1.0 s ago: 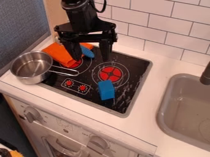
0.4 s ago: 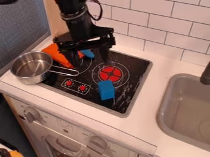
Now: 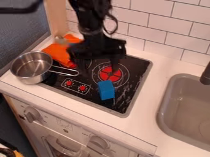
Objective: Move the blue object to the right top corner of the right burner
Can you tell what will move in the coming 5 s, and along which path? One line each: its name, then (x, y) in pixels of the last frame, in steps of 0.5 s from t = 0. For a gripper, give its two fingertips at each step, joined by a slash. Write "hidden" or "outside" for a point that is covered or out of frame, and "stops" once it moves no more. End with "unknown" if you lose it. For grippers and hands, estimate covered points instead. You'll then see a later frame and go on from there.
blue cube: (106, 90) (106, 90) (104, 90) (104, 90) (107, 79) (119, 49) (143, 44) (142, 58) (140, 63) (137, 63) (134, 63)
black robot gripper: (84, 75)/(115, 72) (93, 89)/(121, 84) (95, 101)/(115, 98) (95, 100)/(115, 98) (96, 88)/(117, 87) (108, 58)/(129, 57) (134, 53)/(152, 53) (133, 65)/(151, 66) (132, 69)/(150, 70) (129, 61)/(151, 62) (127, 53)/(151, 53)

